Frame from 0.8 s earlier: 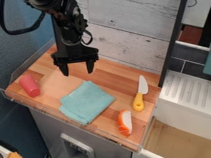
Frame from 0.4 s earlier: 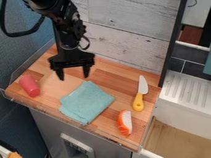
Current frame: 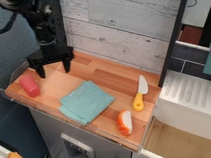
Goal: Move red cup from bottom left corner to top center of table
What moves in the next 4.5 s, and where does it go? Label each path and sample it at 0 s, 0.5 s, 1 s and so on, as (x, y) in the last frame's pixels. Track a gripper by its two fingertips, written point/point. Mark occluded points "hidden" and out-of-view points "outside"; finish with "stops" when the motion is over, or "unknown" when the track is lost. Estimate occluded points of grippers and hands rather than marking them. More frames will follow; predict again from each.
red cup: (30, 86) (30, 86) (30, 86) (30, 86) (41, 82) (69, 72) (96, 63) (109, 63) (113, 69) (117, 76)
black robot gripper: (44, 78)/(68, 72) (19, 84)/(41, 75) (19, 93)/(39, 83) (22, 94)/(39, 85) (34, 90)/(51, 83) (61, 80)/(78, 74) (89, 70)/(106, 64) (101, 70)/(119, 65) (104, 76)/(123, 73) (107, 82)/(127, 80)

